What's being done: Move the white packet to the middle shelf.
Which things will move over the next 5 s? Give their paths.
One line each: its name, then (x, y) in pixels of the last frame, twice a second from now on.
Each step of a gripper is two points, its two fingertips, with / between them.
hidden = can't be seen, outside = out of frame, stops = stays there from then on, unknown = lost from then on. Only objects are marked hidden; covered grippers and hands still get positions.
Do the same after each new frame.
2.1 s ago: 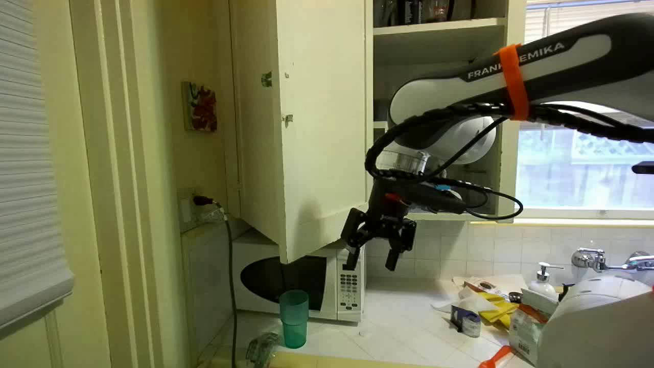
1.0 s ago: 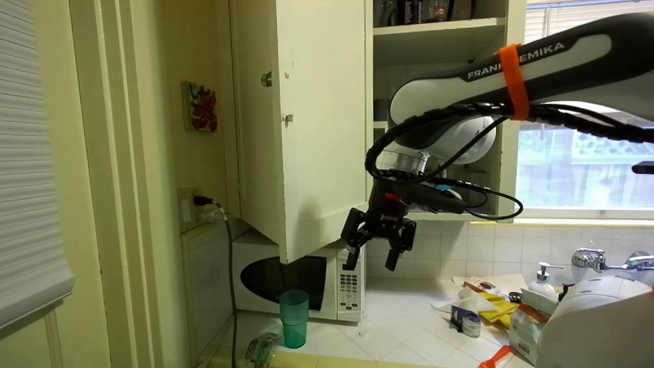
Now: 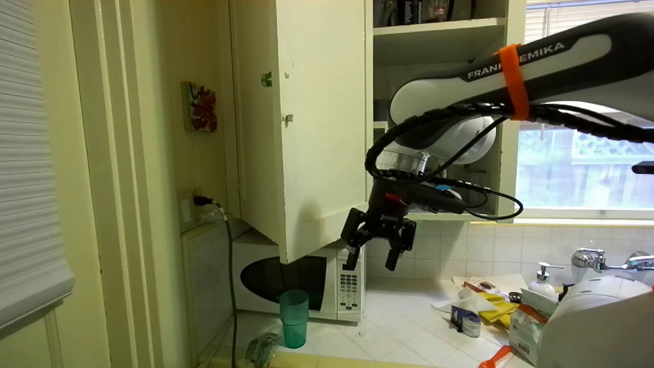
gripper: (389, 269)/(353, 268) (389, 269)/(353, 268) (390, 263)/(356, 259) (389, 237)/(360, 236) (417, 220)/(389, 218) (431, 211)/(404, 208) (439, 197)/(412, 193) (453, 186)/(426, 181) (447, 181)/(421, 176) stops

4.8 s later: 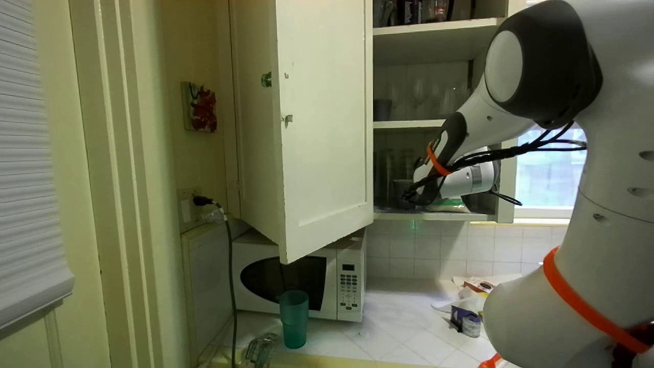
white packet with green stripe: (442, 199) (442, 199) (442, 199) (442, 199) (437, 197) (440, 197) (450, 194) (453, 185) (455, 170) (456, 152) (447, 125)
gripper: (447, 179)/(421, 174) (446, 179)/(423, 175) (438, 180)/(429, 178) (435, 177)/(435, 177) (433, 175)/(433, 175) (437, 172)/(436, 172) (449, 173)/(449, 173) (455, 165)/(455, 165) (455, 149)/(455, 149) (455, 129)/(455, 129) (450, 103)/(449, 103)

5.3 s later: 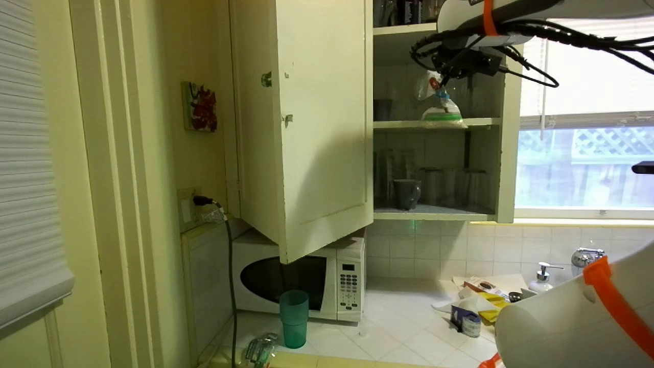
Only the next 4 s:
white packet with green stripe: (441, 106) (437, 100) (430, 102) (424, 104) stops
gripper: (444, 85)/(444, 85) (440, 73)/(440, 73) (437, 74)/(437, 73) (424, 78)/(423, 78) (422, 83)/(420, 82) (431, 81)/(417, 71) (444, 74)/(422, 58) (449, 79)/(424, 67) (462, 77)/(433, 69)

